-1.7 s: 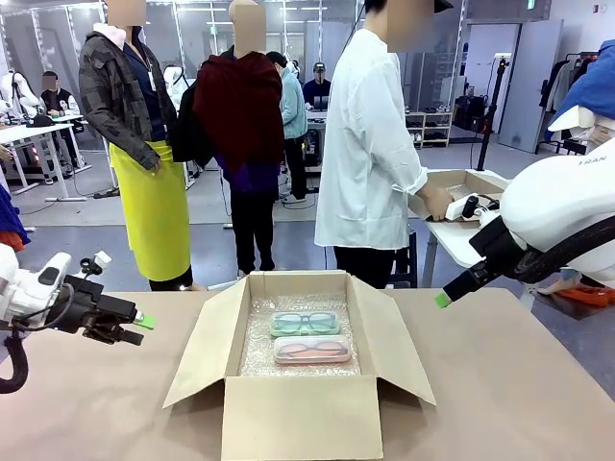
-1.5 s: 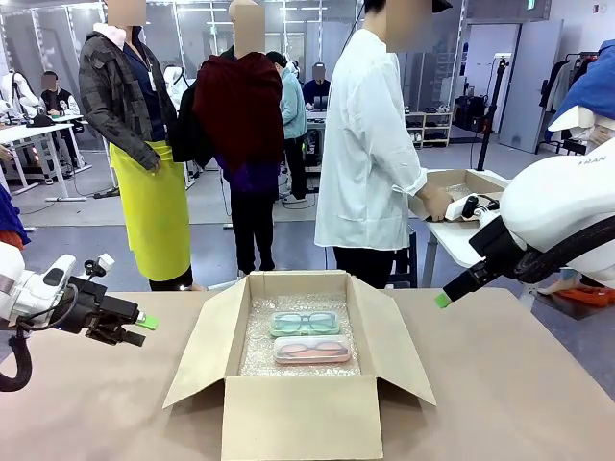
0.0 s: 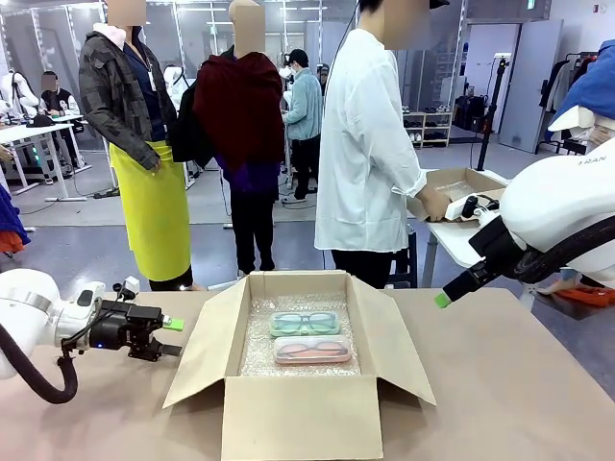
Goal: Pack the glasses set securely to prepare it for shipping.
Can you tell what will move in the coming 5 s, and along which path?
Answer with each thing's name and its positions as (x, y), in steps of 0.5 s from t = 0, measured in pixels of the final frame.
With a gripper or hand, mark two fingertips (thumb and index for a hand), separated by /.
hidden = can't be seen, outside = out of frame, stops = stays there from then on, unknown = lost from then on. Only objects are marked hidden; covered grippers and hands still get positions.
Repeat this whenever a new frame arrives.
cardboard box with glasses cases: (300, 353) (299, 353) (299, 352) (298, 352) (288, 353) (236, 361) (170, 367) (97, 370) (87, 371) (77, 371) (73, 372)
green glasses case: (305, 324) (305, 324) (305, 324) (305, 324) (297, 325) (257, 331) (201, 334) (133, 334) (123, 335) (112, 336) (108, 336)
pink glasses case: (312, 350) (312, 350) (312, 350) (312, 350) (304, 351) (260, 359) (200, 363) (129, 362) (116, 363) (103, 365) (98, 365)
robot's left gripper: (184, 331)/(181, 353) (196, 333)/(194, 350) (199, 331)/(198, 342) (192, 327)/(192, 327) (192, 326)/(193, 327) (171, 327)/(171, 327) (52, 339)/(52, 340) outside outside outside outside

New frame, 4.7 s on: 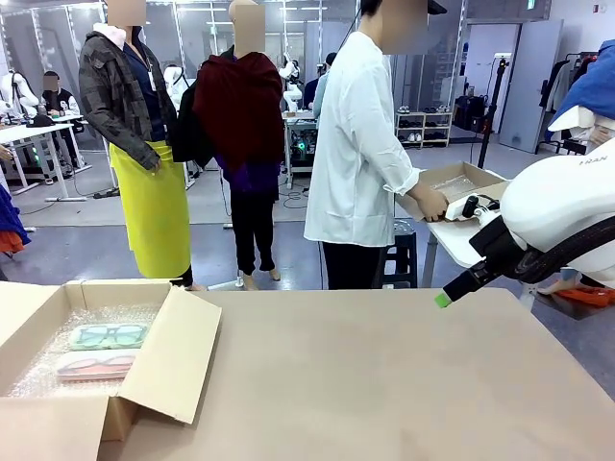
cardboard box with only bubble wrap: (459, 192) (466, 182) (473, 171) (477, 168) (472, 169) (506, 149) (459, 198) (388, 266) (318, 334) (304, 348) (304, 348)
hand on the left: (448, 201)/(444, 214) (455, 189)/(456, 202) (463, 178)/(468, 191) (456, 173)/(455, 184) (431, 167)/(431, 178) (401, 189)/(403, 199) (360, 213)/(358, 224) (317, 236)/(309, 247) (274, 259)/(260, 271) (309, 260)/(297, 272) (365, 256)/(356, 267)
hand on the right: outside outside outside (455, 138)/(465, 142) (470, 144)/(480, 145) outside outside outside (347, 263)/(358, 276) outside outside
robot's left gripper: outside outside outside (25, 233)/(25, 234) (89, 269)/(75, 264) (91, 286)/(75, 276) stops

